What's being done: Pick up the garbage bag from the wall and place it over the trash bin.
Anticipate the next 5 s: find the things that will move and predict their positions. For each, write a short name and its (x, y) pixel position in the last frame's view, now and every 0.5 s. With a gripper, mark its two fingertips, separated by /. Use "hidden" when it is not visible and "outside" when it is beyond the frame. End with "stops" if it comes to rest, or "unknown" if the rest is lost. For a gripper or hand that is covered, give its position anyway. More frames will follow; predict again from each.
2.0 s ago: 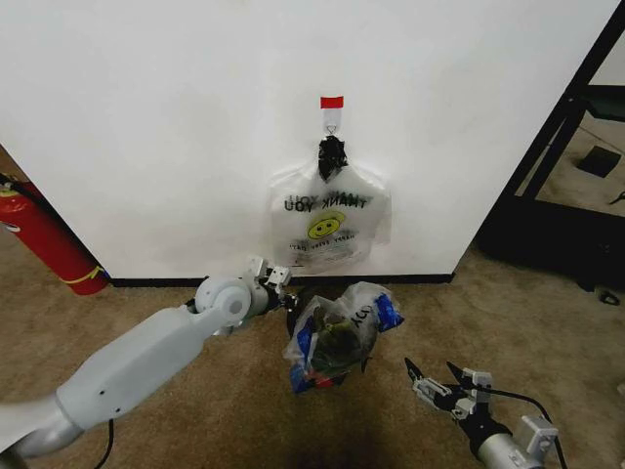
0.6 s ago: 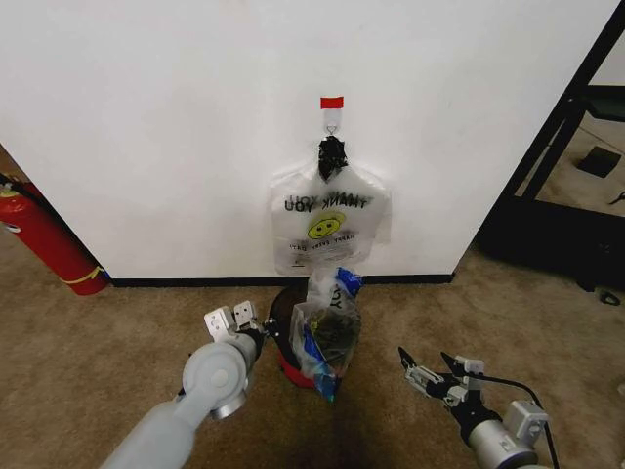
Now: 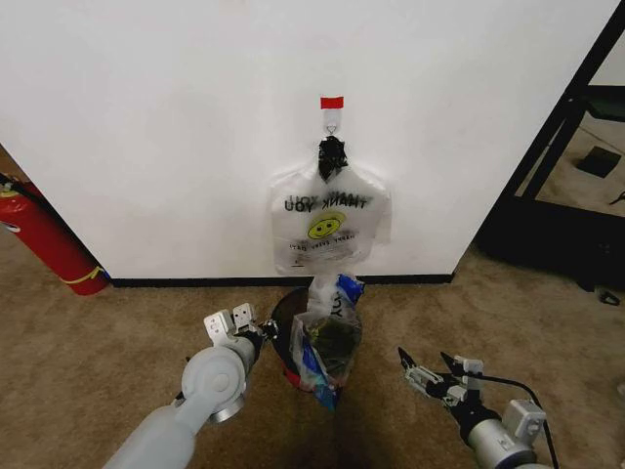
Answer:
clear plastic bag with blue handles: (328, 337) (328, 338) (328, 338) (328, 338) (328, 338) (328, 338) (326, 337) (324, 338) (333, 333) (348, 324) (356, 326)
red trash bin with black rim: (313, 337) (313, 337) (313, 337) (313, 337) (313, 337) (313, 337) (313, 337) (311, 338) (319, 332) (336, 321) (343, 323)
robot's left gripper: (269, 323)/(276, 320) (250, 312)/(279, 308) (269, 297)/(308, 304) (271, 297)/(309, 305) (270, 296)/(309, 304) (270, 298)/(308, 306) (271, 299)/(309, 307) (268, 299)/(307, 307) (272, 291)/(311, 300) (314, 277)/(349, 305) (341, 289)/(369, 321)
robot's right gripper: (439, 353)/(402, 349) (435, 340)/(398, 338) (401, 312)/(365, 316) (381, 314)/(346, 317) (370, 313)/(337, 314) (369, 322)/(336, 322) (359, 325)/(336, 324) (347, 326)/(342, 326) (352, 321)/(352, 321) (375, 308)/(374, 308) (382, 316)/(382, 316)

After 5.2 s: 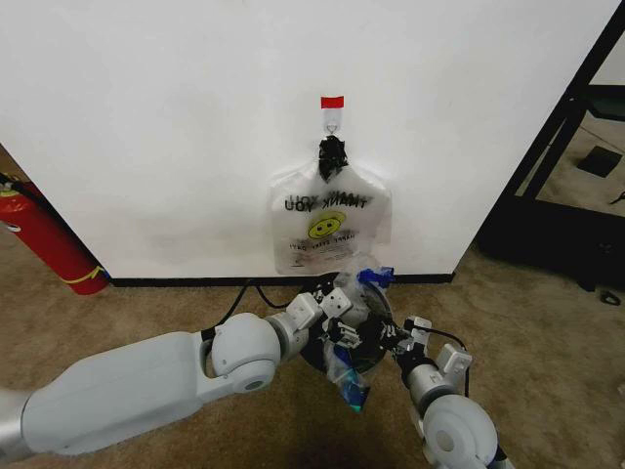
clear plastic bag with blue handles: (357, 327) (358, 328) (356, 326) (349, 319) (343, 317) (341, 323) (338, 329) (336, 332) (334, 333) (333, 334) (330, 337)
robot's left gripper: (340, 293)/(365, 324) (344, 300)/(357, 316) (348, 307)/(348, 307) (309, 276)/(309, 276) (287, 272)/(290, 274) (292, 242)/(316, 263) (357, 265)/(371, 305) (360, 272)/(363, 288) (355, 267)/(360, 291) (354, 268)/(359, 303) (355, 283)/(356, 295)
robot's right gripper: (382, 316)/(382, 316) (384, 318)/(384, 318) (384, 318)/(383, 318) (387, 318)/(387, 318) (387, 316)/(387, 315) (386, 318)/(385, 318) (383, 325)/(383, 325) (380, 327)/(380, 326) stops

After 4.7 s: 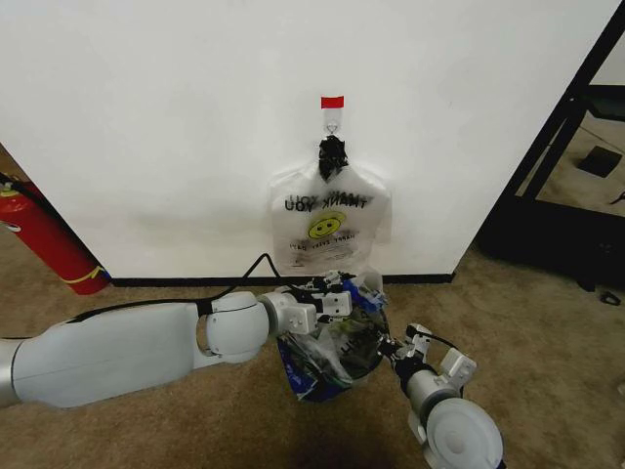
clear plastic bag with blue handles: (332, 335) (329, 338) (330, 341) (333, 340) (336, 339) (339, 336) (341, 331) (368, 318) stops
red trash bin with black rim: (336, 332) (335, 334) (332, 340) (335, 343) (338, 338) (341, 334) (344, 331) (368, 322) stops
robot's left gripper: (353, 274)/(356, 300) (358, 291)/(358, 294) (362, 267)/(362, 267) (336, 262)/(336, 262) (309, 269)/(309, 269) (296, 259)/(301, 266) (264, 232)/(288, 252) (260, 295)/(300, 307) (298, 319)/(337, 324) (305, 330)/(343, 336) (318, 338)/(339, 342)
robot's right gripper: (377, 328)/(377, 327) (377, 329)/(376, 328) (375, 334)/(374, 333) (378, 331)/(378, 331) (375, 322)/(374, 322) (383, 317)/(383, 317) (387, 319)/(387, 319) (414, 316)/(414, 316) stops

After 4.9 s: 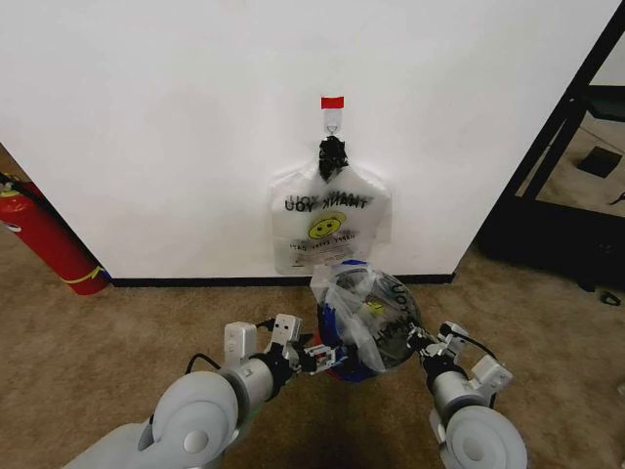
robot's left gripper: (313, 337)/(338, 342) (321, 344)/(325, 344) (312, 361)/(313, 361) (306, 373)/(306, 373) (303, 374)/(303, 374) (302, 368)/(312, 370) (285, 354)/(315, 366) (295, 289)/(320, 301) (338, 302)/(341, 304) (354, 319)/(354, 319) (363, 325)/(363, 325)

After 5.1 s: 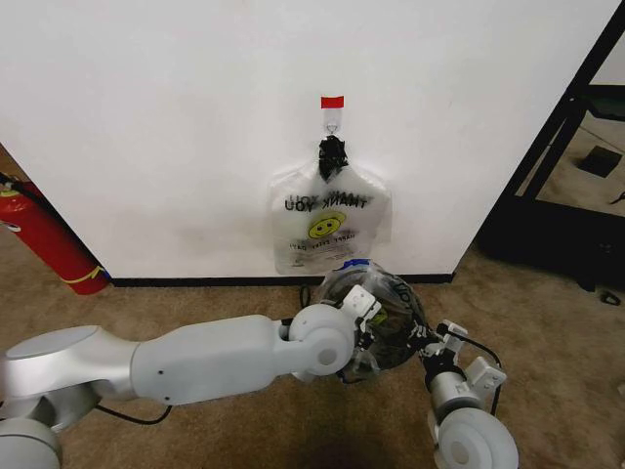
clear plastic bag with blue handles: (370, 320) (368, 320) (363, 321) (359, 321) stops
red trash bin with black rim: (371, 321) (370, 322) (365, 323) stops
robot's left gripper: (364, 325)/(364, 326) (366, 326)/(366, 326) (361, 323)/(362, 323) (359, 329)/(360, 329) (356, 326)/(356, 326) (353, 328)/(353, 328) (365, 317)/(365, 317) (362, 313)/(362, 313) (370, 331)/(370, 331) (354, 308)/(354, 308) (341, 305)/(341, 305)

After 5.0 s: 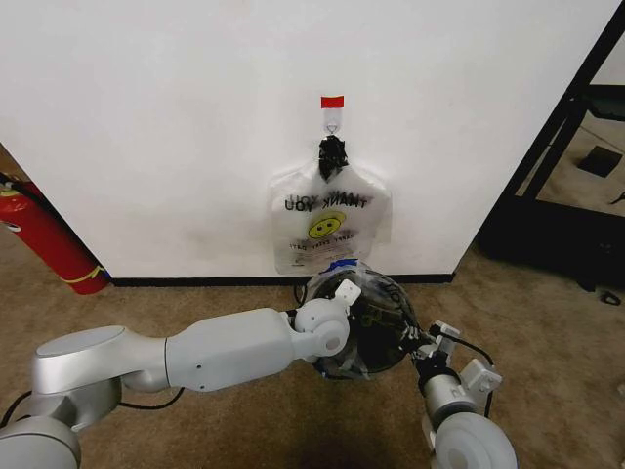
robot's left gripper: (341, 305)/(341, 305) (350, 311)/(350, 311) (354, 321)/(354, 321) (355, 324)/(355, 325) (346, 333)/(346, 333) (349, 331)/(349, 331) (355, 321)/(356, 322) (356, 316)/(356, 316) (360, 317)/(360, 317) (352, 332)/(352, 332) (359, 313)/(364, 316)

